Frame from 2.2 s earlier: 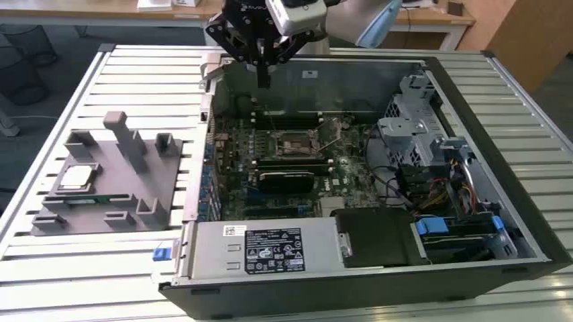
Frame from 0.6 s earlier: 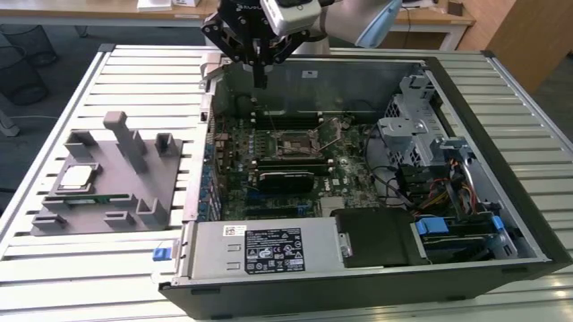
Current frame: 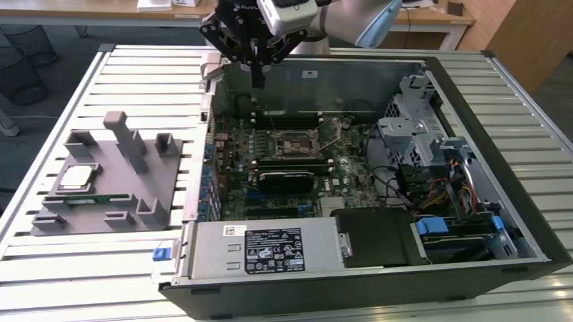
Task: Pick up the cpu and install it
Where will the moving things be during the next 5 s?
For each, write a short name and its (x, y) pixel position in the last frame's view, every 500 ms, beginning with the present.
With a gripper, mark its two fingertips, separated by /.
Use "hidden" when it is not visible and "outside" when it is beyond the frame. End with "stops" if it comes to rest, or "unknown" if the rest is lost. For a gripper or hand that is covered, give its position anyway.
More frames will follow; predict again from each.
gripper: (259, 92)/(259, 92) (258, 92)/(258, 92) (257, 92)/(256, 92) (256, 92)/(255, 92) (255, 92)/(254, 92) (254, 92)/(253, 92) (252, 92)/(252, 92) (251, 92)/(251, 92) (249, 92)/(249, 92) stops

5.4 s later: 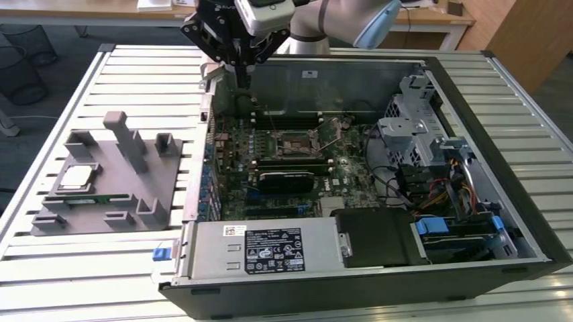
gripper: (245, 92)/(245, 92) (244, 92)/(243, 92) (242, 92)/(242, 92) (240, 92)/(239, 92) (238, 92)/(237, 92) (235, 92)/(234, 92) (231, 93)/(230, 93) (224, 93)/(224, 93) (218, 93)/(218, 93) (214, 93)/(213, 93) (209, 93)/(209, 93)

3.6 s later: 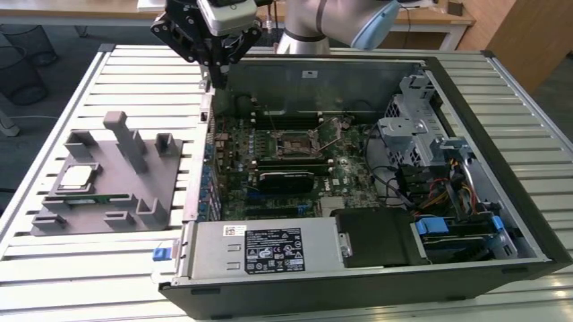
gripper: (223, 93)/(222, 93) (217, 93)/(217, 93) (213, 93)/(213, 93) (209, 93)/(208, 93) (204, 94)/(204, 94) (199, 94)/(199, 94) (194, 94)/(193, 94) (189, 94)/(189, 94) (184, 94)/(184, 94) (180, 95)/(179, 95) (175, 95)/(174, 95)

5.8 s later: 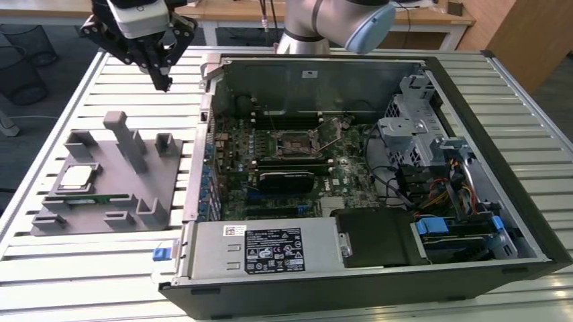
gripper: (168, 95)/(167, 95) (164, 95)/(164, 95) (159, 96)/(159, 96) (156, 96)/(156, 96) (152, 96)/(152, 96) (149, 96)/(149, 96) (144, 96)/(144, 96) (138, 97)/(138, 97) (133, 97)/(133, 97) (127, 98)/(126, 98) (118, 98)/(118, 98)

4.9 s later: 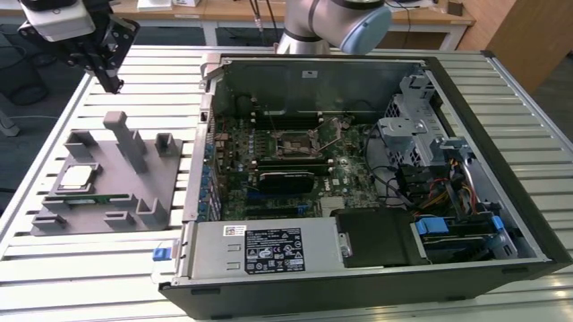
gripper: (120, 98)/(119, 98) (109, 98)/(109, 98) (95, 98)/(95, 98) (82, 99)/(82, 99) (72, 100)/(71, 100) (61, 100)/(61, 100) (51, 101)/(51, 101) (41, 102)/(41, 102) (32, 102)/(32, 102) (25, 103)/(24, 103) (18, 104)/(18, 104)

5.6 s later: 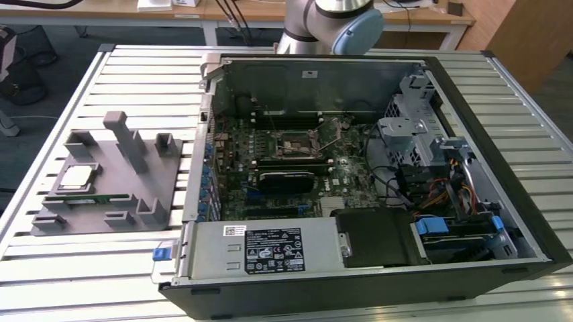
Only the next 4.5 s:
gripper: (16, 104)/(16, 104) (17, 105)/(16, 105) (19, 108)/(19, 108) (21, 112)/(21, 112) (24, 116)/(24, 116) (32, 120)/(23, 120) (41, 123)/(20, 124) (49, 127)/(18, 128) (54, 130)/(20, 132) (56, 133)/(22, 135)

